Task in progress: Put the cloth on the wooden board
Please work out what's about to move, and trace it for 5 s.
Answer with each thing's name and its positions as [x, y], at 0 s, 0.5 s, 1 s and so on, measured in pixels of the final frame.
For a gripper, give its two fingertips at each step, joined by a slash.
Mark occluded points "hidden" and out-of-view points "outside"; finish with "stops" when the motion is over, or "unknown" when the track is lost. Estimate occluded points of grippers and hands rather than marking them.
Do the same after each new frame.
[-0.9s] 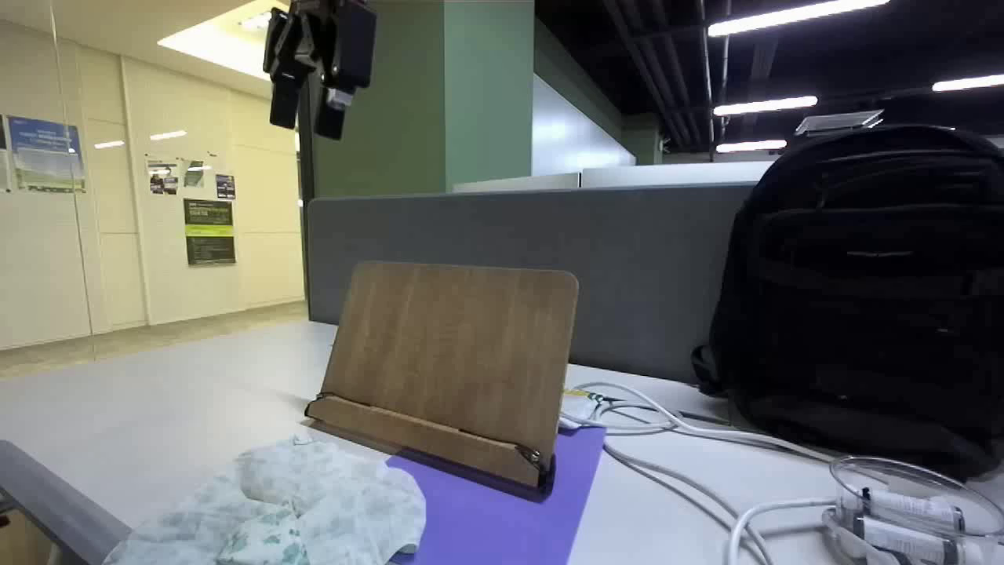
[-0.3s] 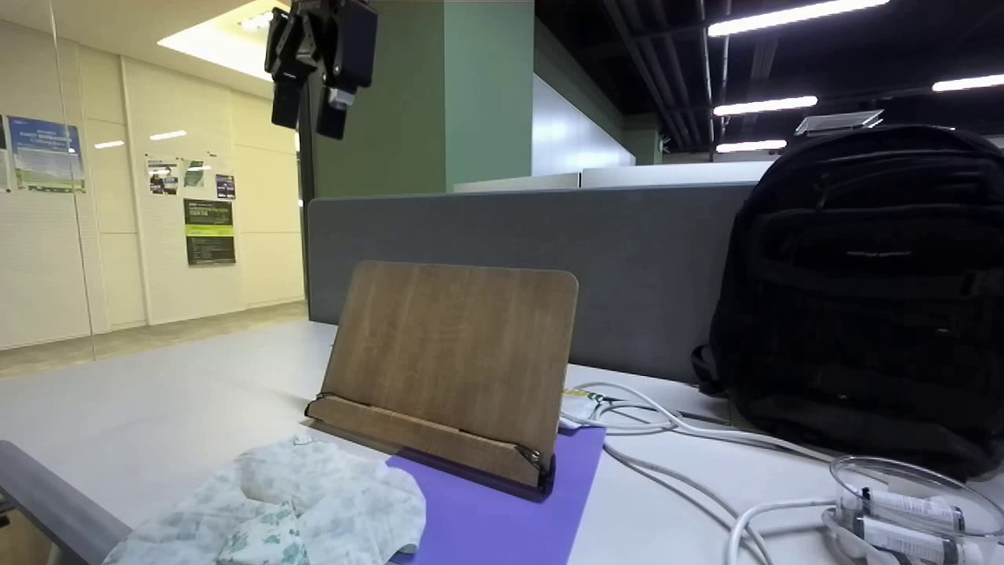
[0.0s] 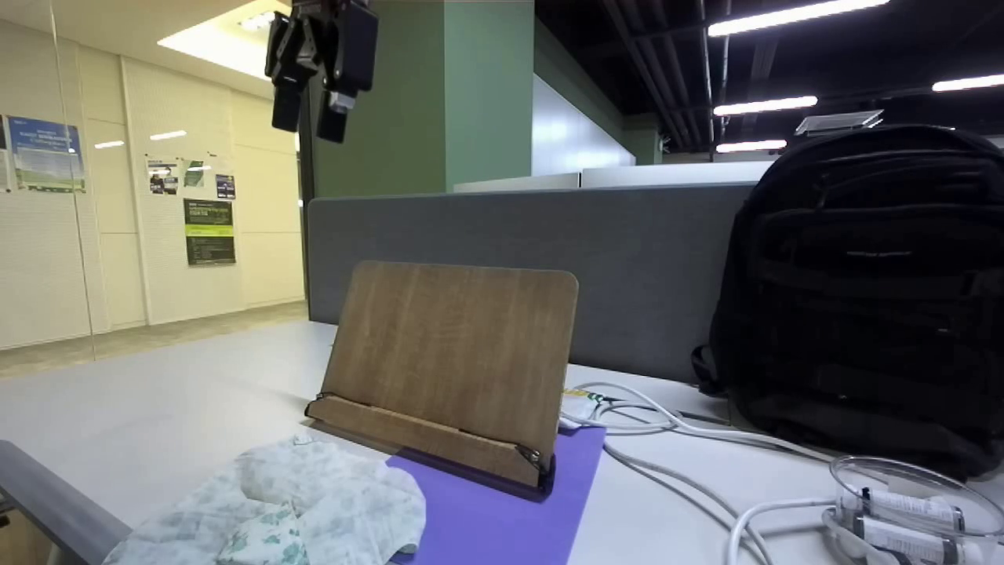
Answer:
white cloth with green pattern: [286, 510] [286, 510] [286, 510] [286, 510] [286, 510] [286, 510] [284, 511] [281, 513] [268, 508] [315, 460] [371, 357]
gripper: [330, 140]/[287, 131] [366, 235]/[321, 224] [352, 337]/[305, 319] [342, 422]/[297, 397] [357, 428]/[307, 410] [367, 460]/[316, 445] [348, 522]/[308, 490] [322, 535]/[303, 512] [316, 478]/[316, 477] [360, 362]/[360, 362] [399, 260]/[399, 260]

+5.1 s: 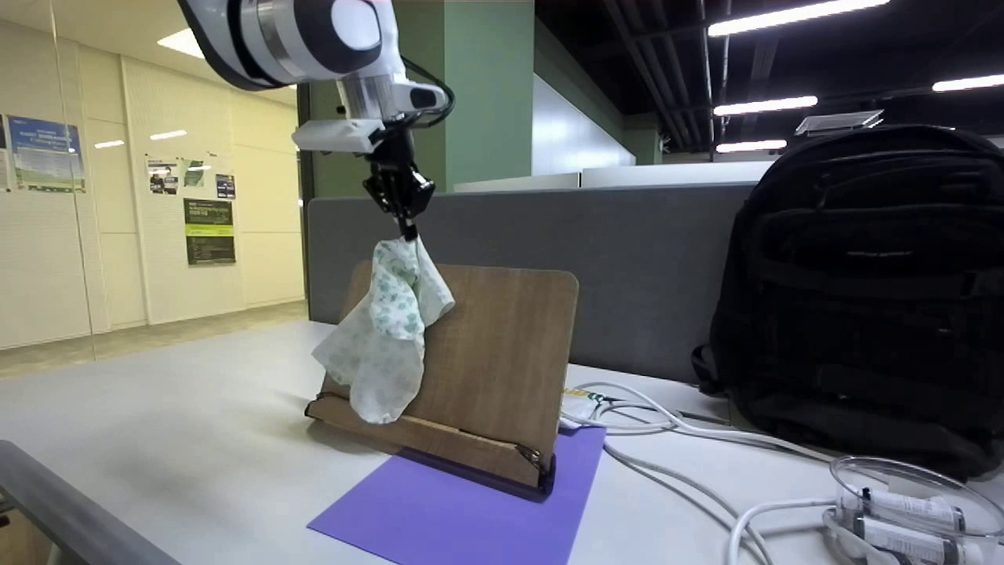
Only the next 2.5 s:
white cloth with green pattern: [386, 328] [395, 315] [420, 285] [448, 288] [447, 313] [442, 317]
gripper: [411, 239]/[411, 239] [423, 224]/[423, 224] [464, 206]/[464, 206] [499, 205]/[499, 205] [461, 261]/[461, 261] [454, 264]/[452, 263]

